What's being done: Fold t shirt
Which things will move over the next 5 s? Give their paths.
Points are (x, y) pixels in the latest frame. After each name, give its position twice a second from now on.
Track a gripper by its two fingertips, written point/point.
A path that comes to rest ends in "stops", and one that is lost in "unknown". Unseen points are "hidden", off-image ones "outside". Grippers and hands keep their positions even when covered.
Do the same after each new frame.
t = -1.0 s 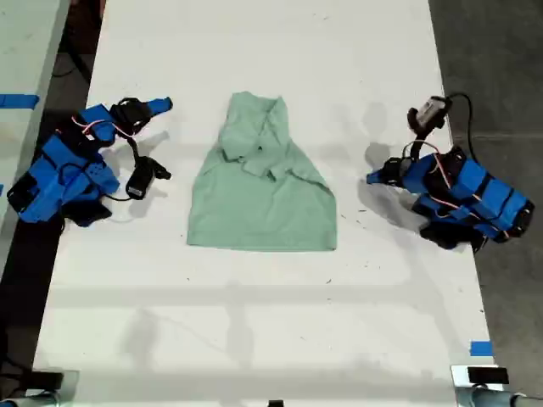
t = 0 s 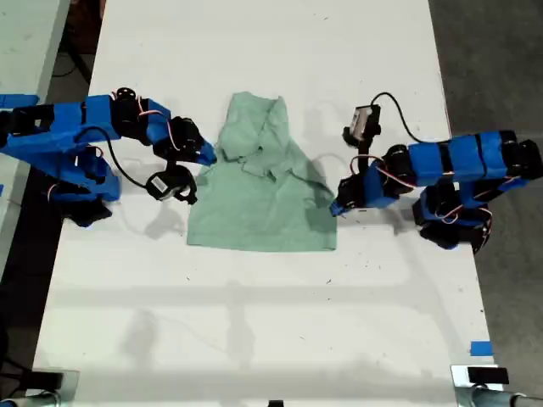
robot's left gripper: (223, 155)/(223, 155) (223, 154)/(223, 154) (223, 154)/(223, 154) (221, 151)/(221, 151) (210, 151)/(210, 151) (198, 161)/(198, 160) (190, 171)/(191, 171) stops
robot's right gripper: (336, 209)/(334, 209) (334, 216)/(318, 215) (330, 200)/(328, 199) (272, 208)/(269, 209) (298, 184)/(288, 186) (359, 212)/(357, 213) (359, 215)/(354, 220) stops

